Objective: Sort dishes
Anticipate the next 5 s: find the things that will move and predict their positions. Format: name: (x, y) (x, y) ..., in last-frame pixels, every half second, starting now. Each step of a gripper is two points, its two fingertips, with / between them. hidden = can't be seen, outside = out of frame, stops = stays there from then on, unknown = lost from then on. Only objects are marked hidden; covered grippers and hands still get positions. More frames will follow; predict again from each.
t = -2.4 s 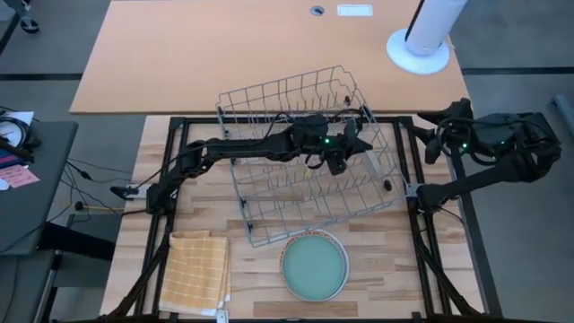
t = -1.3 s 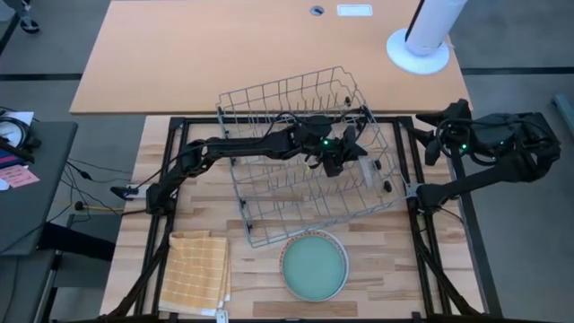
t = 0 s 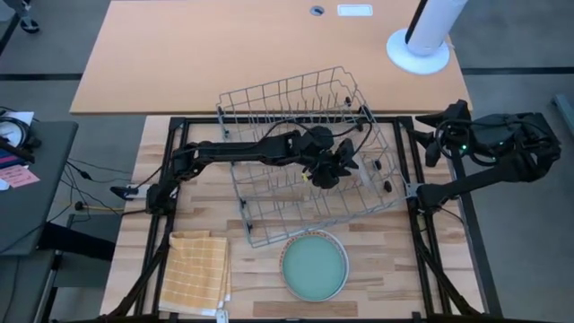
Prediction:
left gripper: (359, 168)/(351, 174) (319, 188)/(312, 201) (292, 231)/(286, 245) (283, 265)/(278, 278) (286, 283)/(281, 295) (286, 281)/(286, 294) (293, 288)/(291, 301) (297, 289)/(295, 301) (299, 287)/(296, 297) (300, 285)/(297, 294) (298, 290)/(297, 296)
right gripper: (403, 128)/(414, 118) (386, 155)/(393, 140) (367, 211)/(369, 195) (355, 265)/(357, 248) (350, 276)/(353, 261) (345, 274)/(350, 259) (345, 278)/(349, 264) (347, 282)/(350, 269) (345, 290)/(347, 278) (340, 297)/(343, 286) (335, 297)/(337, 285)

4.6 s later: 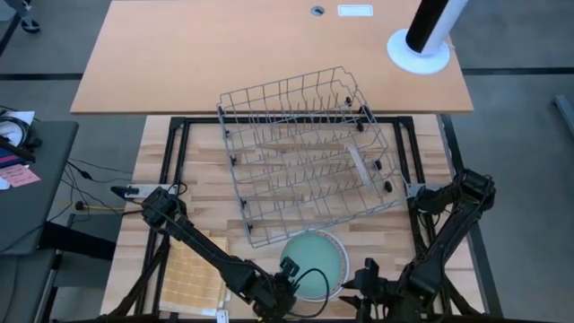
green plate: (311, 266) (309, 268) (311, 269) (313, 267) (315, 265) (319, 265) (321, 267) (320, 267) (318, 268) (327, 267) (341, 261)
left gripper: (300, 285)/(298, 293) (298, 292)/(297, 296) (302, 291)/(299, 295) (304, 289)/(302, 294) (305, 287)/(304, 292) (308, 285)/(306, 289) (309, 283)/(307, 288) (309, 280)/(308, 286) (310, 278)/(309, 285) (315, 285)/(315, 291) (328, 287)/(329, 293)
right gripper: (338, 297)/(341, 285) (334, 297)/(336, 285) (321, 310)/(323, 292) (316, 315)/(318, 297) (316, 314)/(319, 298) (318, 312)/(321, 296) (320, 309)/(323, 293) (324, 305)/(328, 289) (326, 301)/(331, 286) (351, 287)/(352, 272) (379, 258)/(379, 247)

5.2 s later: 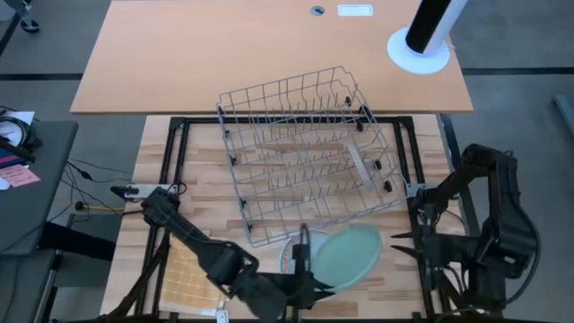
green plate: (346, 258) (343, 229) (333, 253) (319, 238) (316, 226) (314, 214) (313, 202) (307, 192) (302, 181) (304, 168) (302, 167)
left gripper: (334, 287)/(335, 293) (317, 269)/(332, 276) (292, 293)/(308, 309) (291, 282)/(302, 289) (296, 268)/(306, 272) (302, 252)/(313, 255) (308, 237)/(319, 238) (311, 223)/(317, 227) (311, 208)/(312, 216) (308, 193)/(307, 203) (307, 191)/(305, 199)
right gripper: (390, 246)/(389, 237) (369, 240)/(371, 231) (357, 253)/(367, 238) (366, 255)/(371, 243) (366, 247)/(370, 233) (364, 237)/(367, 220) (363, 227)/(365, 206) (350, 218)/(356, 198) (336, 206)/(347, 189) (331, 182)/(344, 168) (330, 164)/(340, 155)

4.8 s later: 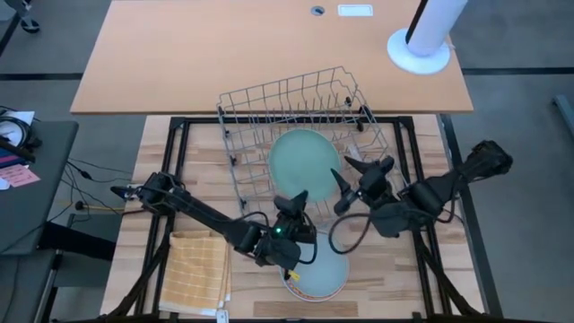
green plate: (304, 166) (299, 169) (299, 175) (311, 177) (321, 180) (318, 191) (315, 202) (312, 205) (312, 197) (330, 196) (330, 175)
left gripper: (307, 190)/(305, 198) (307, 192)/(305, 199) (299, 198)/(313, 197) (303, 203)/(317, 210) (308, 206)/(317, 221) (303, 198)/(308, 210) (298, 190)/(300, 199) (294, 184)/(294, 192) (295, 179)/(293, 188) (317, 178)/(312, 185) (330, 162)/(323, 167)
right gripper: (331, 169)/(344, 156) (328, 157)/(334, 153) (325, 156)/(329, 153) (336, 157)/(339, 154) (346, 161)/(349, 157) (340, 173)/(343, 169) (334, 186)/(337, 180) (332, 198)/(336, 191) (342, 220)/(349, 209) (370, 238)/(378, 222) (376, 198)/(389, 187)

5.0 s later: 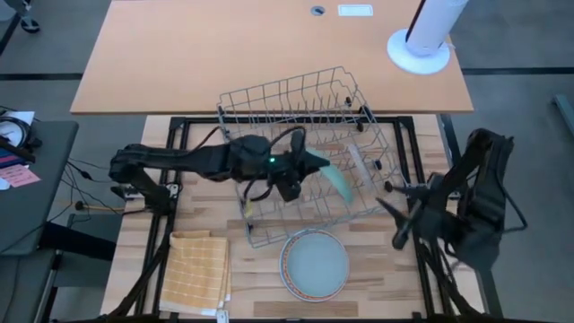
green plate: (330, 175) (332, 172) (333, 172) (332, 174) (332, 175) (330, 178) (328, 181) (329, 186) (330, 190) stops
right gripper: (376, 198)/(389, 187) (374, 184)/(385, 172) (373, 176)/(383, 163) stops

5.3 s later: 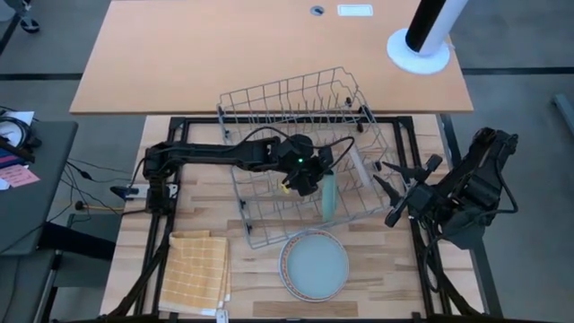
green plate: (328, 192) (328, 187) (327, 181) (326, 179) (323, 177) (319, 176) stops
left gripper: (333, 172)/(325, 177) (331, 177)/(324, 181) (329, 181)/(323, 186) (327, 177)/(321, 182) (326, 178)/(319, 184) (325, 182)/(317, 191) (324, 188)/(315, 199) (307, 195)/(300, 207) (291, 220)/(285, 233) (290, 246)/(284, 259) (283, 274)/(279, 289)
right gripper: (373, 175)/(383, 161) (373, 175)/(383, 161) (373, 174)/(383, 161) (373, 174)/(383, 161) (373, 174)/(383, 161) (373, 174)/(383, 161) (373, 174)/(383, 161) (373, 174)/(383, 161) (368, 185)/(375, 171) (348, 234)/(351, 221) (344, 263)/(347, 249)

